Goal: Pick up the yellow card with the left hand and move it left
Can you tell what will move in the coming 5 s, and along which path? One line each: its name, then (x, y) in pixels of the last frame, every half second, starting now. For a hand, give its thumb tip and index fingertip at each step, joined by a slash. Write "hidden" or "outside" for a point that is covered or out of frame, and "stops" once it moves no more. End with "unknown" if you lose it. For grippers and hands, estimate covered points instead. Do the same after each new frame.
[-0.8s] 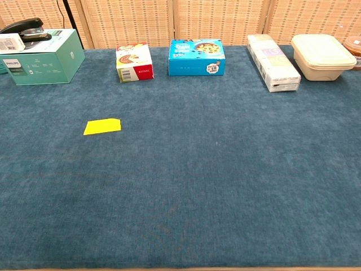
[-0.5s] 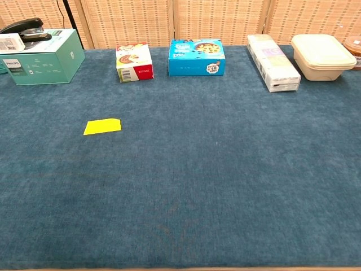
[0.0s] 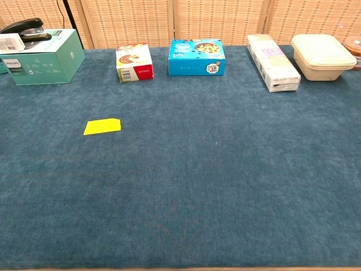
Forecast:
left robot hand: outside outside (82, 108)/(97, 96) (100, 114)/(114, 104) (105, 122)/(118, 113) (107, 125)/(119, 117) (107, 126)/(118, 119) (106, 126)/(117, 119) (107, 125)/(114, 120) stops

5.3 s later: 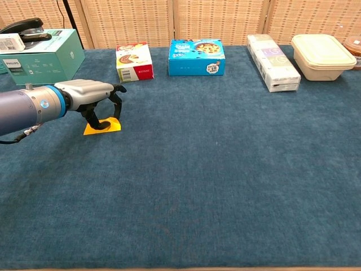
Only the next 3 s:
yellow card: (103, 126) (103, 126) (103, 126) (96, 127) (66, 125) (31, 117) (85, 112)
left robot hand: (110, 123)/(115, 120) (110, 120)/(114, 120) (111, 119)/(113, 119) (98, 120)/(100, 121) (55, 117)/(58, 118) (28, 102)/(31, 103) (80, 98)/(83, 99)

